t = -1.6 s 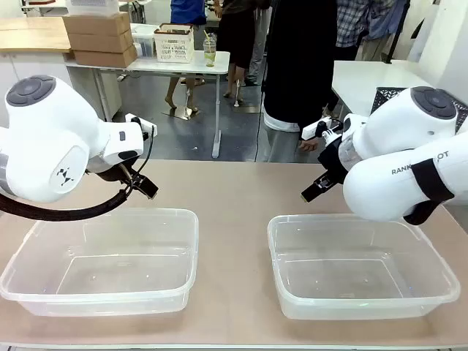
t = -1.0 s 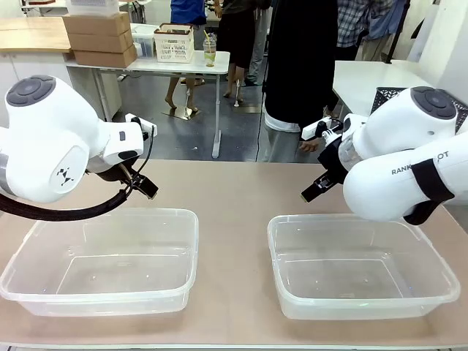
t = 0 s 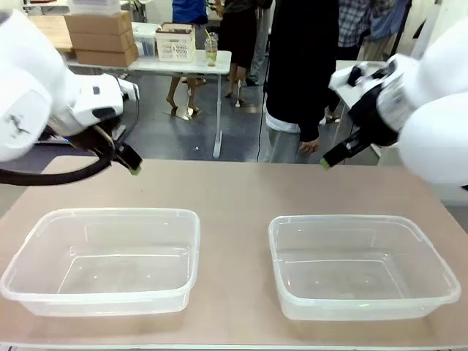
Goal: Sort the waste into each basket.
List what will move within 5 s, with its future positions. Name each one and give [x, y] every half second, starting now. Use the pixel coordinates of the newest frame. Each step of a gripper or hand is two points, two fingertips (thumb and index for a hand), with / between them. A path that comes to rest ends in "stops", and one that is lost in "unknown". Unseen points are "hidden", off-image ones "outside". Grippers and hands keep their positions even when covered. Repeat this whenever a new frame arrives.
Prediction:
dark gray perforated basket: hidden hidden hidden [386, 142] [382, 161] [378, 179] [377, 183] stops
dented red can: hidden hidden hidden [368, 122] [360, 141] [351, 159] [347, 167] [349, 167] hidden hidden hidden
crushed black can: hidden hidden hidden hidden hidden [401, 189] hidden hidden hidden hidden [368, 183]
hand on the left: outside outside outside [246, 147]/[243, 154] [277, 135]/[272, 143] [308, 124]/[302, 132] outside outside outside outside outside
hand on the right: [303, 146]/[301, 152] [331, 130]/[334, 137] [360, 115]/[367, 121] [379, 113]/[388, 121] [384, 131]/[392, 143] [389, 149]/[396, 165] outside outside outside outside outside
robot's left gripper: [134, 170]/[105, 155] [136, 143]/[107, 130] [93, 109]/[92, 129] [80, 104]/[84, 133] [82, 106]/[82, 132] [52, 163]/[37, 178] [15, 197]/outside [45, 197]/[4, 197] [39, 210]/outside [42, 214]/outside [53, 242]/[7, 243]
robot's right gripper: [352, 147]/[323, 162] [356, 139]/[325, 150] [414, 93]/[408, 61] [425, 93]/[426, 53] [428, 93]/[428, 54] [321, 154]/[296, 128] [257, 194]/[222, 180] [235, 224]/[194, 215] [234, 226]/[192, 220] [233, 232]/[191, 225] [215, 247]/[181, 242]

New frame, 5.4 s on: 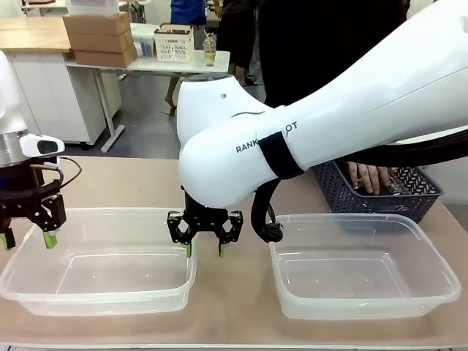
clear plastic bin: [105, 260] [107, 260] [107, 257] [118, 228] [137, 191] [147, 192] [190, 183] [236, 196] [246, 199] stops
dented red can: hidden hidden [368, 165] [366, 178] [356, 174] [353, 163] [368, 175] hidden hidden hidden hidden
twisted crushed red can: hidden hidden hidden hidden hidden [357, 184] [369, 188] [369, 188] [372, 180] [375, 170] [374, 140]
crushed black can: [368, 185] [368, 184] [361, 183] [348, 179] hidden hidden hidden hidden hidden hidden hidden
hand on the left: [382, 179]/[377, 194] [363, 170]/[356, 184] [354, 167]/[348, 178] [356, 149]/[346, 159] [368, 168]/[360, 180] [348, 152]/[337, 162] [359, 167]/[351, 180] [374, 177]/[366, 189] [360, 165]/[351, 177] [339, 149]/[330, 160] [315, 124]/[307, 140]
hand on the right: [380, 170]/[388, 184] [369, 173]/[387, 176] [362, 170]/[387, 175] [375, 154]/[387, 169] [367, 152]/[381, 170] [362, 156]/[369, 181] [371, 158]/[387, 173] [366, 153]/[378, 164] [369, 149]/[378, 159] [373, 144]/[380, 155] [374, 130]/[381, 138]
robot's left gripper: [35, 252]/[29, 252] [37, 251]/[22, 252] [33, 248]/[28, 248] [36, 214]/[31, 214] [72, 146]/[67, 147] [69, 159]/[64, 160] [112, 166]/[107, 167] [161, 177]/[157, 178] [168, 180]/[164, 181] stops
robot's right gripper: [209, 257]/[198, 257] [204, 253]/[196, 253] [200, 252]/[197, 252] [216, 221]/[214, 221] [248, 198]/[245, 198] [243, 199]/[240, 199] [284, 175]/[281, 175] [326, 188]/[323, 188] [326, 199]/[323, 199] stops

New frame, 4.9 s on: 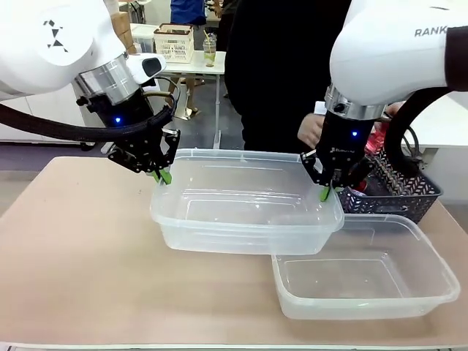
clear plastic bin: [247, 201] [247, 201] [247, 201] [247, 201] [247, 201] [247, 201] [247, 200] [246, 197] [245, 195] [245, 189] [245, 181]
dented red can: hidden [273, 100] [235, 200] [236, 201] [236, 202] [229, 202] [222, 202] [215, 199] [208, 196] [207, 191] [210, 183]
twisted crushed red can: [374, 140] hidden hidden hidden [266, 182] [278, 199] [286, 207] [285, 204] [284, 200] [282, 194] [279, 186]
crushed black can: hidden hidden hidden hidden hidden hidden [250, 142] [244, 165] [238, 188] [236, 193] [236, 185]
hand on the left: [326, 132]/[319, 146] [271, 94]/[260, 117] [262, 130]/[249, 144] [267, 150]/[250, 164] [270, 161]/[249, 178] [257, 138]/[241, 166] [242, 123]/[229, 157] [221, 120]/[213, 153] [201, 117]/[197, 149] [192, 118]/[191, 150] [191, 121]/[193, 155]
hand on the right: [377, 125]/[384, 133] [361, 150]/[369, 159] [363, 152]/[371, 162] outside outside outside outside outside [306, 120]/[292, 159] [302, 122]/[290, 159] [297, 125]/[286, 161]
robot's left gripper: [168, 180]/[164, 181] [168, 180]/[164, 181] [168, 180]/[164, 181] [168, 180]/[164, 181] [168, 180]/[164, 181] [168, 180]/[164, 181] [168, 180]/[164, 181] [168, 180]/[164, 181] [168, 180]/[164, 181] [177, 152]/[174, 153] [184, 151]/[180, 152]
robot's right gripper: [327, 200]/[325, 199] [327, 200]/[325, 199] [327, 200]/[325, 199] [327, 200]/[325, 199] [327, 200]/[325, 200] [327, 200]/[325, 200] [327, 200]/[325, 200] [327, 200]/[325, 200] [327, 199]/[324, 199] [315, 168]/[312, 168] [309, 168]/[307, 167]

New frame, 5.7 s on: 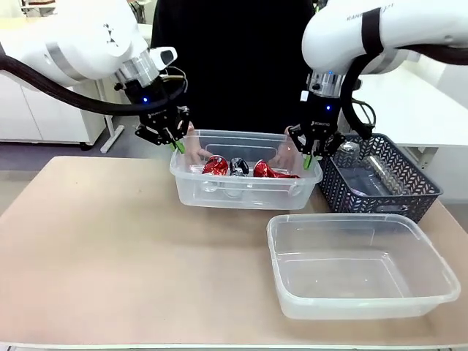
clear plastic bin: [246, 170] [246, 170] [246, 170] [245, 170] [245, 170] [237, 169] [200, 159] [150, 145] [60, 169] [60, 173] [60, 173]
dented red can: [214, 172] [215, 172] [217, 172] [217, 172] [217, 172] [210, 171] [182, 163] [145, 152] [48, 188] [51, 192] [51, 192]
twisted crushed red can: [276, 175] [276, 175] [276, 175] [275, 175] [275, 175] [268, 174] [220, 158] [150, 135] [88, 151] [90, 156] [90, 156]
crushed black can: [237, 175] [237, 175] [237, 175] [237, 175] [236, 175] [230, 173] [198, 160] [151, 142] [60, 170] [63, 175] [63, 175]
hand on the left: [190, 126]/[196, 162] [189, 127]/[197, 163] [189, 129]/[197, 163] [189, 129]/[197, 163] [189, 129]/[197, 163] [184, 128]/[192, 162] [162, 117]/[164, 151] [132, 100]/[126, 136] [102, 125]/[97, 145] [142, 153]/[135, 158] [229, 162]/[224, 171]
robot's left gripper: [183, 151]/[179, 152] [195, 142]/[163, 153] [191, 128]/[165, 138] [189, 117]/[156, 133] [190, 117]/[157, 133] [189, 112]/[154, 128] [246, 162]/[197, 177] [278, 174]/[228, 188] [303, 230]/[255, 233] [305, 252]/[261, 249] [295, 262]/[263, 259]
robot's right gripper: [310, 168]/[307, 167] [326, 165]/[297, 161] [332, 146]/[299, 135] [327, 141]/[296, 126] [327, 141]/[296, 126] [347, 138]/[315, 122] outside/[437, 173] outside/[438, 176] outside/[434, 222] outside/[427, 253] [436, 265]/[432, 264]

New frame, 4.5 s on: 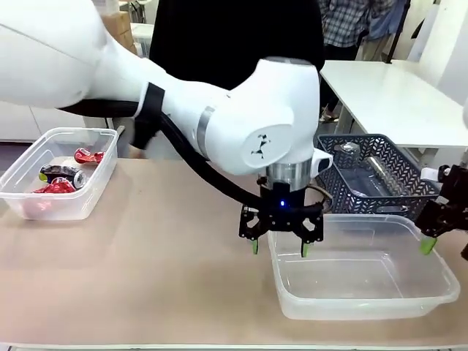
clear plastic bin: [360, 265] [361, 264] [362, 262] [363, 260] [362, 256] [324, 240] [287, 224] [263, 214] [259, 214] stops
small clear plastic bottle: [347, 154] hidden hidden hidden hidden hidden hidden hidden hidden [316, 124] [257, 163]
hand on the left: [142, 153]/[135, 158] [229, 162]/[224, 171] [316, 171]/[312, 184] [384, 173]/[380, 190] [377, 151]/[371, 168] [367, 149]/[360, 165] [356, 147]/[350, 161] [350, 146]/[344, 159] outside [327, 109]/[319, 140] [275, 156]/[245, 171]
hand on the right: outside outside outside [366, 155]/[380, 167] [368, 154]/[380, 170] [373, 157]/[384, 171] [377, 160]/[389, 173] [380, 162]/[391, 174] outside [325, 106]/[326, 137] outside
robot's left gripper: [305, 252]/[261, 249] [295, 262]/[263, 259] [283, 263]/[274, 263] [283, 258]/[280, 257] [268, 238]/[264, 238] [200, 205]/[197, 205] [171, 203]/[168, 203] [182, 210]/[179, 210] [175, 208]/[173, 209] stops
robot's right gripper: outside/[427, 253] [436, 265]/[432, 264] [434, 266]/[421, 263] [433, 261]/[430, 260] [463, 267]/[459, 267] [386, 225]/[382, 224] [334, 203]/[331, 203] [340, 212]/[337, 211] stops

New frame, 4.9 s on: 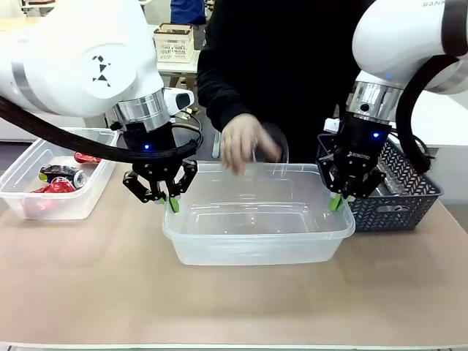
clear plastic bin: [258, 214] [258, 214] [258, 214] [258, 214] [258, 214] [258, 214] [257, 212] [252, 201] [247, 191] [244, 184] [245, 182]
small clear plastic bottle: [266, 150] [222, 214] [222, 214] [203, 220] [197, 227] [198, 227] [198, 225] [199, 213] [200, 202] [200, 194] [200, 193]
plastic bottle with blue cap and pink label: hidden hidden [257, 121] [241, 213] [229, 217] [228, 221] [228, 218] [226, 206] [224, 194] [223, 187] [223, 186]
large clear plastic bottle: [386, 178] [386, 178] [386, 178] [365, 165] [278, 130] [265, 191] [266, 199] [262, 189] [257, 180] [254, 174] [254, 173]
hand on the left: [278, 158]/[244, 173] [263, 150]/[252, 160] [265, 110]/[251, 134] [251, 173]/[236, 189] [285, 111]/[271, 146] [266, 178]/[254, 186] [189, 123]/[199, 148] [189, 129]/[198, 158] [190, 135]/[198, 168] [190, 138]/[198, 174] [191, 137]/[199, 173]
hand on the right: outside outside [331, 112]/[342, 126] [362, 151]/[377, 166] [287, 85]/[292, 111] [277, 105]/[276, 119] [259, 115]/[255, 129] [274, 125]/[266, 146] [288, 135]/[277, 163] [296, 141]/[283, 172] [296, 140]/[284, 171]
robot's left gripper: [175, 209]/[173, 209] [175, 209]/[173, 209] [175, 209]/[173, 209] [175, 209]/[173, 209] [175, 209]/[173, 209] [175, 209]/[172, 210] [175, 209]/[172, 210] [175, 209]/[172, 210] [174, 176]/[172, 177] stops
robot's right gripper: [337, 211]/[334, 210] [337, 211]/[334, 210] [337, 211]/[334, 210] [337, 211]/[334, 210] [337, 211]/[334, 210] [337, 211]/[334, 210] [337, 211]/[334, 210] [337, 211]/[334, 210] [316, 183]/[313, 183] [309, 179]/[307, 179] [309, 178]/[307, 177]

